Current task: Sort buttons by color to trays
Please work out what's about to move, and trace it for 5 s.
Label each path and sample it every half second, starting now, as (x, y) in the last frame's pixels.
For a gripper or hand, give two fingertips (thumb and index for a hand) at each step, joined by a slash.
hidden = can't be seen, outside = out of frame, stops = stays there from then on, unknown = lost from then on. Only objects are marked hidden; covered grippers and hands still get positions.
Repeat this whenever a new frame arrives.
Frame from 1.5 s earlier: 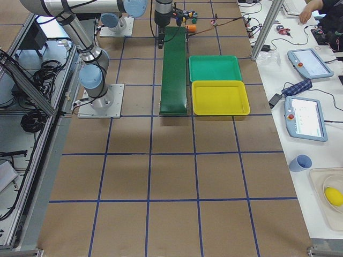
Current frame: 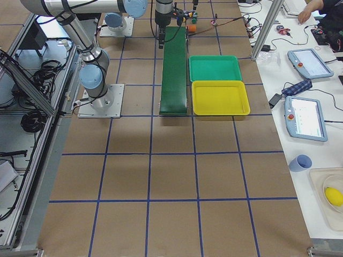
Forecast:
plain orange cylinder: (191, 28) (191, 28) (191, 28) (189, 23) (185, 18) (182, 22) (178, 26) (176, 31) (176, 33) (176, 34) (176, 36)
robot's left gripper: (194, 5)/(194, 11) (192, 20)/(192, 26) (192, 27)/(192, 32) (192, 24)/(192, 27) (184, 20)/(184, 23) (182, 24)/(181, 27) (180, 28)/(176, 30) (179, 34)/(173, 34) (180, 32)/(171, 33) (183, 21)/(172, 23) (183, 8)/(175, 11)

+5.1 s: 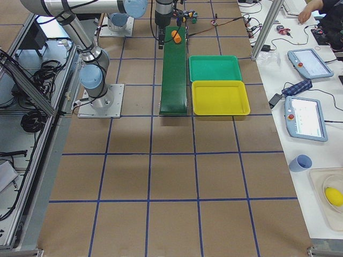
plain orange cylinder: (176, 36) (176, 38) (176, 40) (176, 42) (176, 44) (176, 46) (176, 48) (176, 50) (176, 52) (176, 54) (175, 56)
orange cylinder with white print: hidden hidden hidden hidden hidden hidden (175, 28) (175, 30) (175, 32) (175, 34) (175, 35)
robot's left gripper: (182, 6)/(175, 10) (177, 10)/(174, 14) (177, 13)/(174, 17) (177, 13)/(175, 16) (182, 11)/(179, 13) (182, 22)/(176, 23) (177, 28)/(171, 28) (180, 30)/(172, 31) (192, 18)/(182, 21) (205, 10)/(195, 12) (200, 18)/(190, 19)

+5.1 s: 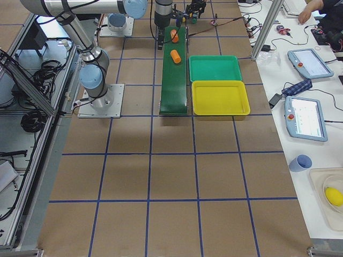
plain orange cylinder: (175, 56) (175, 58) (175, 61) (175, 63) (175, 65) (175, 68) (175, 70) (175, 73) (175, 75) (175, 78) (175, 80)
orange cylinder with white print: (175, 36) (174, 38) (174, 40) (174, 42) (174, 44) (174, 46) (174, 48) (174, 50) (174, 52) (174, 54) (174, 56)
green push button: (194, 20) (195, 18) (194, 18) (188, 22) (182, 26) (177, 29) (174, 31) (174, 32) (174, 34) (174, 36) (174, 38)
person's hand: (304, 22)/(299, 22) (310, 18)/(306, 15) (314, 14)/(310, 11) outside outside outside outside outside outside outside outside
robot's left gripper: (199, 19)/(189, 20) (199, 20)/(192, 21) (196, 18)/(192, 19) (188, 19)/(185, 20) (181, 23)/(181, 26) (178, 29)/(178, 32) (175, 31)/(175, 33) (176, 31)/(175, 34) (181, 23)/(181, 29) (183, 19)/(183, 25) (183, 19)/(183, 24)

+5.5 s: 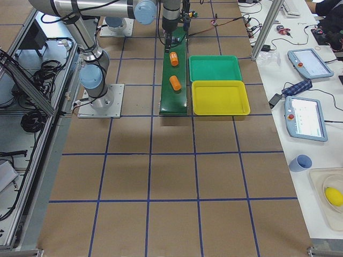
plain orange cylinder: (175, 83) (175, 86) (175, 89) (175, 91) (175, 94) (175, 96) (175, 99) (175, 102) (176, 107) (179, 116) (181, 126)
orange cylinder with white print: (174, 59) (174, 61) (174, 64) (174, 66) (174, 68) (174, 70) (174, 73) (173, 75) (173, 77) (173, 80) (173, 82)
green push button: (175, 40) (175, 42) (174, 44) (174, 46) (174, 48) (174, 50) (174, 52) (174, 54) (174, 56) (174, 58) (174, 60)
robot's left gripper: (184, 13)/(185, 18) (182, 6)/(186, 11) (180, 7)/(187, 12) (181, 13)/(188, 17) (182, 18)/(187, 22) (184, 17)/(187, 19) (183, 15)/(185, 18) (178, 26)/(178, 29) (173, 30)/(172, 34) (180, 23)/(178, 30) (185, 9)/(188, 15)
robot's right gripper: (168, 42)/(167, 52) (170, 42)/(169, 53) (170, 43)/(170, 54) (169, 45)/(169, 56) (172, 46)/(171, 57) (174, 47)/(173, 57) (176, 50)/(176, 61) (176, 52)/(176, 62) (178, 53)/(177, 63) stops

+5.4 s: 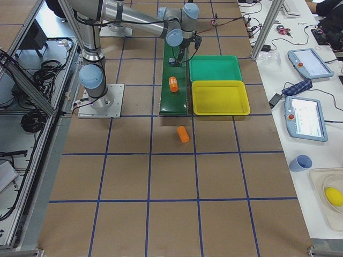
orange cylinder with white print: (173, 84) (173, 87) (173, 89) (173, 92) (173, 95) (173, 98) (173, 100) (173, 104) (173, 111) (175, 123) (173, 132)
green push button: (174, 62) (175, 63) (175, 63) (176, 64) (194, 63) (203, 65) (206, 71) stops
yellow push button: hidden hidden hidden (172, 43) (172, 45) (172, 47) (172, 49) (172, 51) (172, 53) (172, 55) (172, 58)
yellow push button: hidden hidden hidden hidden (182, 16) (180, 18) (178, 21) (176, 32) (175, 38) (175, 40) (175, 41)
robot's left gripper: (190, 6)/(190, 11) (192, 9)/(190, 14) (189, 12)/(187, 17) (187, 15)/(185, 17) (182, 15)/(179, 17) (183, 18)/(178, 20) (182, 27)/(176, 28) (177, 32)/(169, 32) (184, 23)/(172, 25) (189, 11)/(179, 14) (188, 7)/(180, 11)
robot's right gripper: (180, 55)/(179, 64) (180, 59)/(178, 68) (178, 63)/(176, 70) (181, 63)/(180, 66) (199, 58)/(199, 61) (209, 64)/(208, 67) (209, 63)/(208, 70) (209, 57)/(208, 66) (198, 53)/(196, 63) (188, 50)/(185, 60) (183, 51)/(181, 61)

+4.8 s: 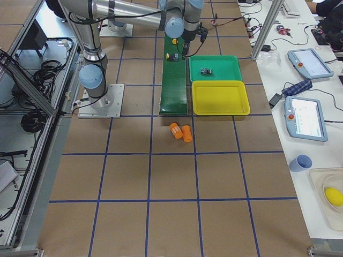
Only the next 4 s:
plain orange cylinder: (187, 133) (194, 132) (201, 131) (204, 131) stops
orange cylinder with white print: (176, 131) (167, 133) (159, 136) (154, 137) stops
yellow push button: (172, 57) (172, 59) (172, 61) (172, 63) (173, 65) (182, 72) (197, 83) (212, 94) (215, 96)
yellow push button: (175, 41) hidden hidden hidden hidden hidden hidden hidden (174, 58)
green push button: hidden hidden hidden hidden hidden hidden hidden (184, 22) (177, 30)
robot's left gripper: (188, 8)/(180, 11) (191, 4)/(185, 8) (197, 9)/(191, 13) (196, 13)/(190, 18) (195, 14)/(190, 18) (195, 14)/(192, 16) (198, 12)/(195, 15) (187, 22)/(182, 24) (178, 32)/(172, 32)
robot's right gripper: (185, 50)/(183, 60) (180, 51)/(178, 61) (179, 54)/(177, 63) (178, 58)/(176, 66) (177, 64)/(176, 68) (190, 66)/(189, 70) (212, 81)/(212, 86) (220, 89)/(221, 95) (217, 79)/(216, 89)

